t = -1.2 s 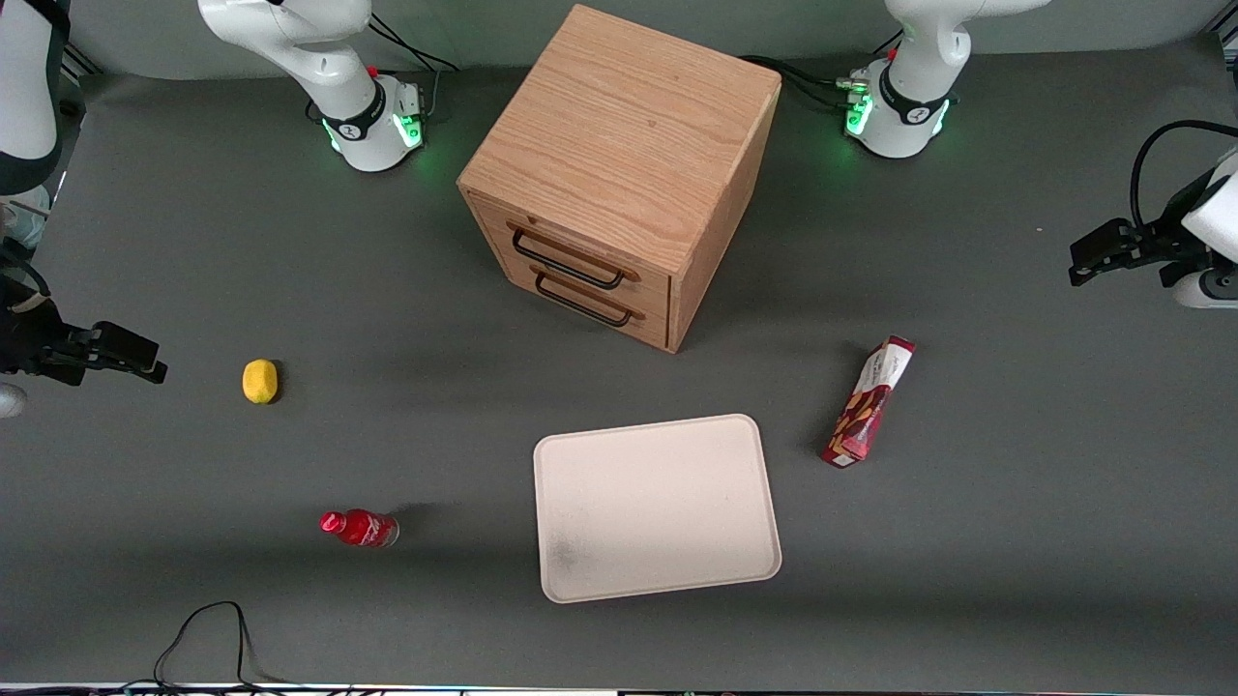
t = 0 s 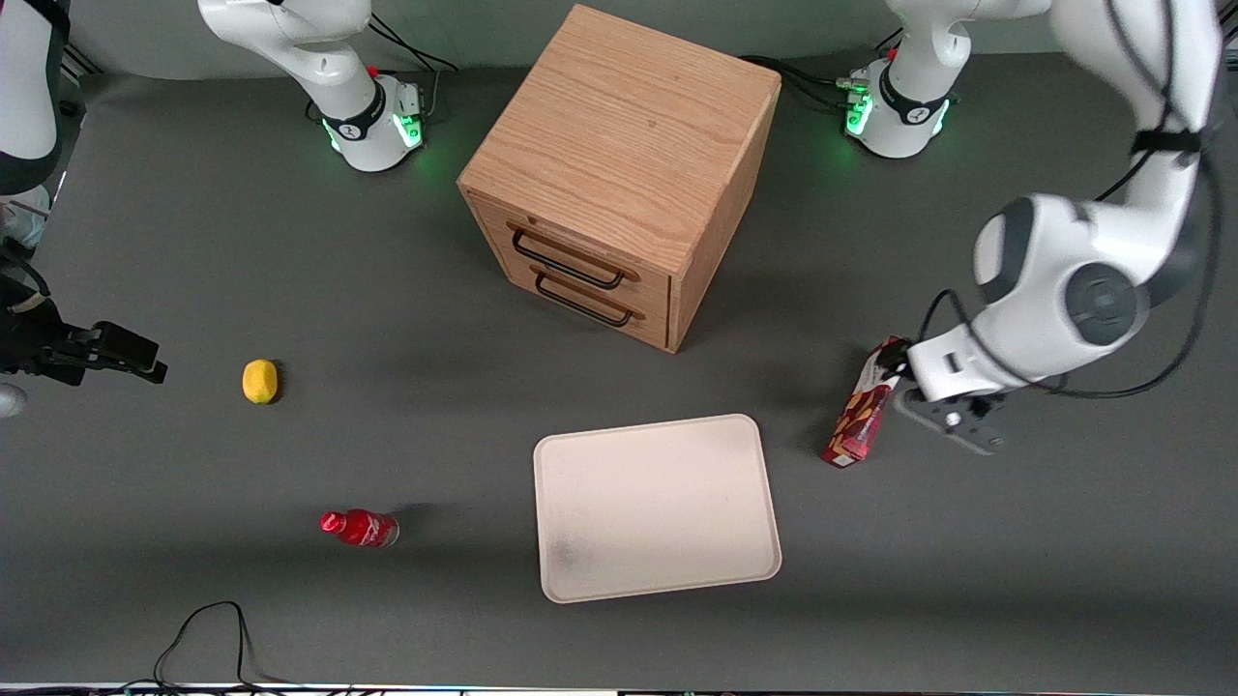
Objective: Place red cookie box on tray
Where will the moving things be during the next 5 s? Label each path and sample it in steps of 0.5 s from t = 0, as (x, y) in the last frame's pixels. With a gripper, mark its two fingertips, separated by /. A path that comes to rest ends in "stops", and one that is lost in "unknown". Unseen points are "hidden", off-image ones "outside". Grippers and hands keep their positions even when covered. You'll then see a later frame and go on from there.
red cookie box: (869, 402) (869, 402) (879, 400) (890, 397) (856, 420) (780, 480) (751, 500) stops
gripper: (886, 376)/(942, 405) (846, 394)/(895, 420) (859, 401)/(879, 411) (882, 401)/(884, 403) (874, 412)/(877, 413) (751, 492)/(754, 492) (747, 506)/(749, 506) (746, 505)/(765, 506) (749, 505)/(810, 507) (930, 393)/(1005, 385) (1061, 274)/(1141, 268)

